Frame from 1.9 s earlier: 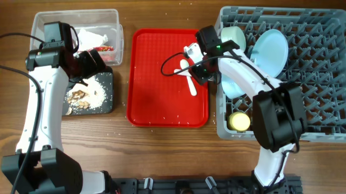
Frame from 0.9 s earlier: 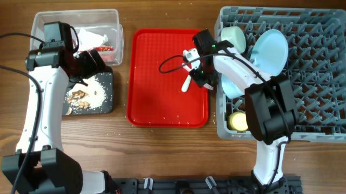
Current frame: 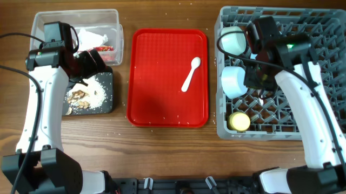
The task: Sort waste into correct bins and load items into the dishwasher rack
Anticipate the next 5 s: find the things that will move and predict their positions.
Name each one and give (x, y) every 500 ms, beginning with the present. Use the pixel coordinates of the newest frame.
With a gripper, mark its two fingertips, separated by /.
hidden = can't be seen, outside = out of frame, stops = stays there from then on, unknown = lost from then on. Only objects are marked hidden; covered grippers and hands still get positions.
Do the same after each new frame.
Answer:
white plastic fork: (259, 93) (257, 110) (259, 101) (259, 101) hidden hidden hidden hidden hidden hidden hidden
white plastic spoon: (191, 74) (191, 74) (191, 74) (191, 74) (191, 74) (191, 74) (189, 72) (187, 70) stops
robot's right gripper: (262, 84)/(264, 85) (260, 107)/(263, 107) (244, 80)/(261, 82) (190, 42)/(201, 44) (189, 57)/(202, 61) (191, 63)/(199, 66) (193, 58)/(193, 58) stops

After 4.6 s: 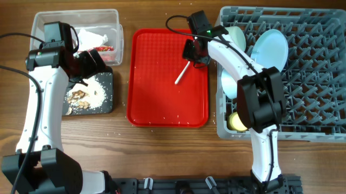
white plastic spoon: (185, 68) (185, 68) (185, 68) (185, 68) (185, 68) (187, 67) (189, 62) (206, 67) (230, 82) (255, 97) (263, 105)
robot's right gripper: (191, 58)/(191, 58) (191, 58)/(191, 58) (191, 58)/(191, 58) (191, 58)/(191, 58) (190, 57)/(191, 58) (192, 57)/(192, 57) (193, 48)/(193, 48) (202, 41)/(202, 41) (238, 59)/(238, 59) (266, 78)/(267, 78) (282, 89)/(282, 89)

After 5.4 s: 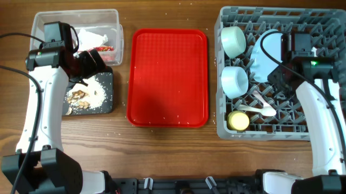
robot's left gripper: (77, 80)/(102, 66) (77, 80)/(102, 66) (77, 80)/(102, 66) (77, 80)/(102, 66) (77, 80)/(102, 66) (77, 80)/(102, 66) (77, 80)/(102, 66) (77, 80)/(102, 66) (70, 63)/(96, 50) (71, 68)/(101, 63) (87, 95)/(115, 94)
robot's right gripper: (280, 80)/(293, 91) (267, 66)/(295, 77) (273, 82)/(306, 91) (278, 58)/(316, 62) (254, 76)/(288, 72) (240, 99)/(271, 92) (236, 103)/(266, 96) stops

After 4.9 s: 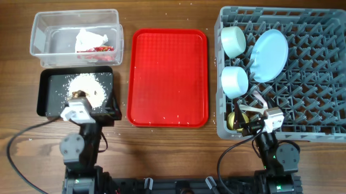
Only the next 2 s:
robot's left gripper: (85, 92)/(113, 91) (91, 101)/(119, 101) stops

